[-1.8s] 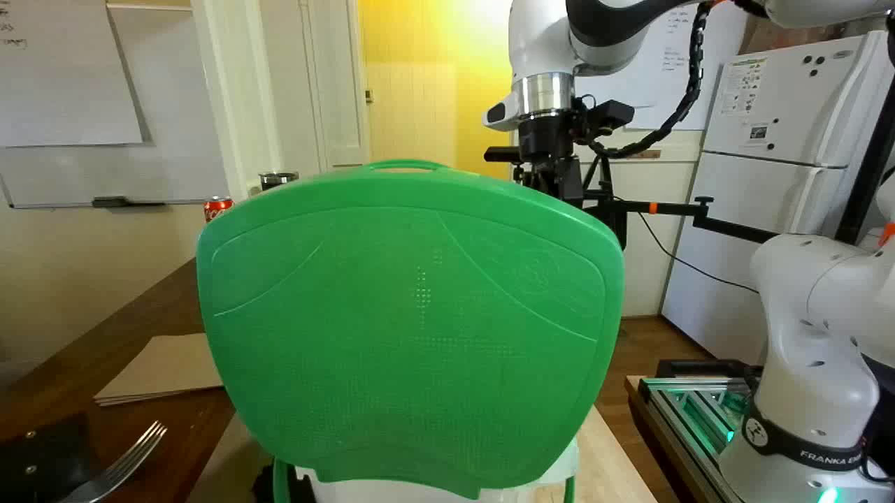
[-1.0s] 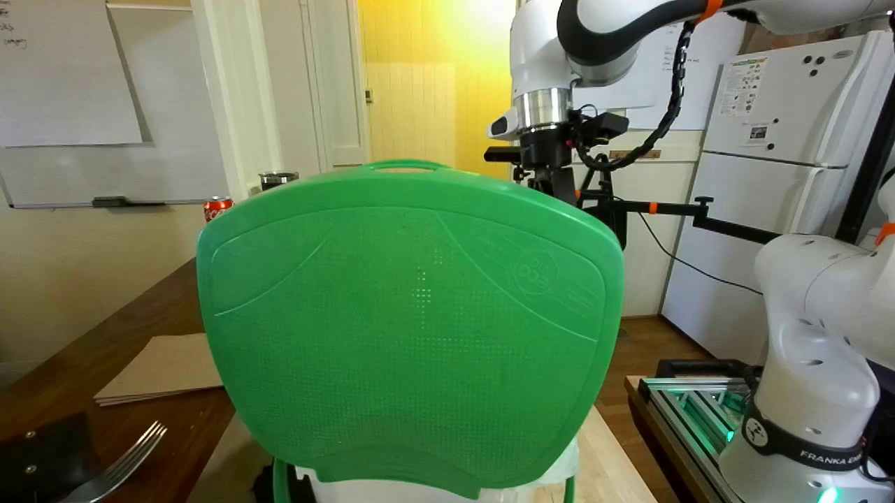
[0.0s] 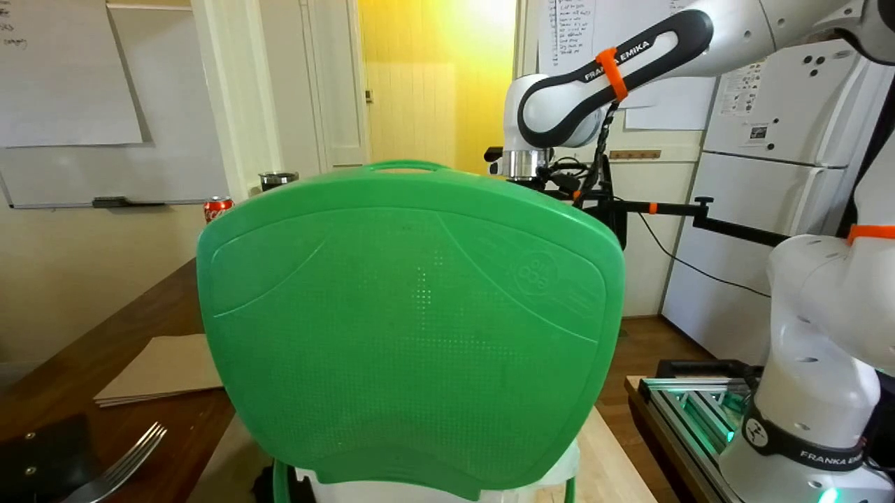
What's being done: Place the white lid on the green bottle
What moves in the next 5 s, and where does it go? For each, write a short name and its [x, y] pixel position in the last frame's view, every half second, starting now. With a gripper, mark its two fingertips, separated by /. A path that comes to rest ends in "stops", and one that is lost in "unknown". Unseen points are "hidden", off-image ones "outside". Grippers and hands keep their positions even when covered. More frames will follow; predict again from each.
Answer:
gripper: [524, 255]/[520, 266] [523, 255]/[519, 266] [524, 258]/[513, 269] [507, 271]/[493, 283] [486, 276]/[470, 288] [477, 285]/[460, 297] [474, 290]/[458, 303] [467, 294]/[451, 307] [465, 302]/[451, 315] [459, 310]/[453, 316] [460, 302]/[454, 308]

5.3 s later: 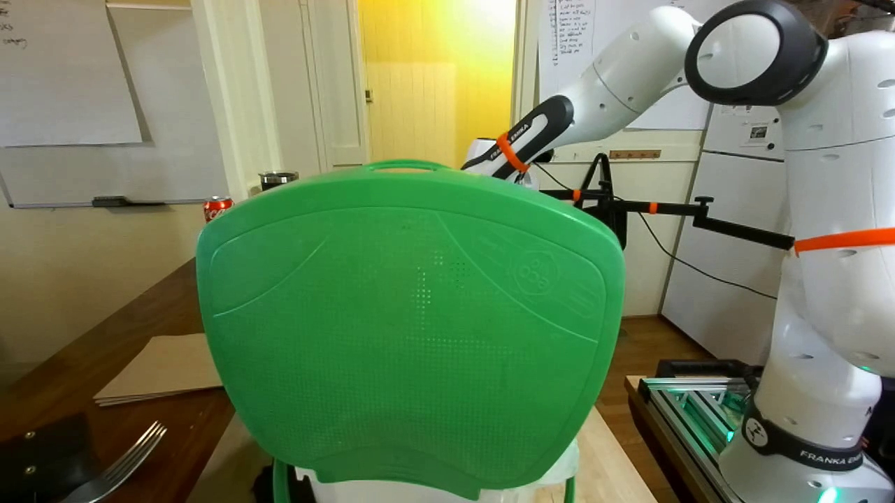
gripper: [459, 284]/[454, 288] [466, 252]/[462, 256] [457, 225]/[453, 228] [443, 224]/[441, 228] [438, 238]/[437, 243] [437, 249]/[437, 254] stops

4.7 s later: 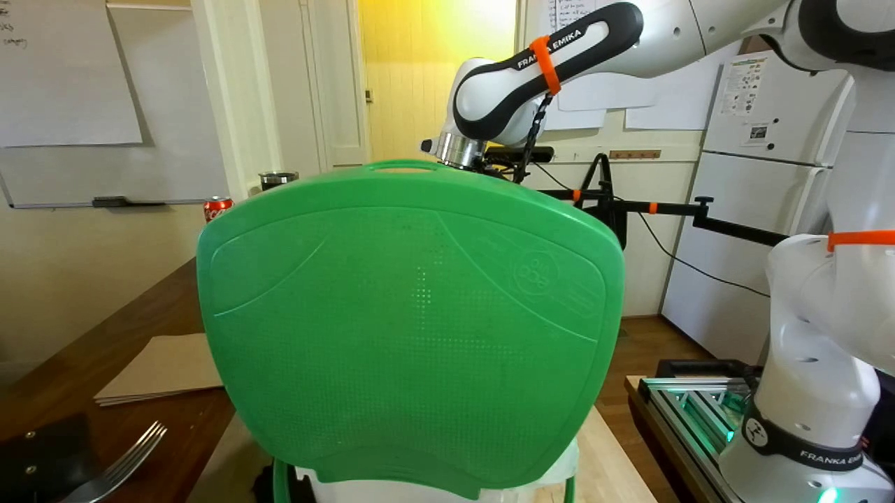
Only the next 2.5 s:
gripper: [436, 250]/[435, 255] [437, 245]/[436, 256] [438, 236]/[436, 248] [444, 219]/[440, 230] [464, 209]/[460, 219] [480, 208]/[475, 216]

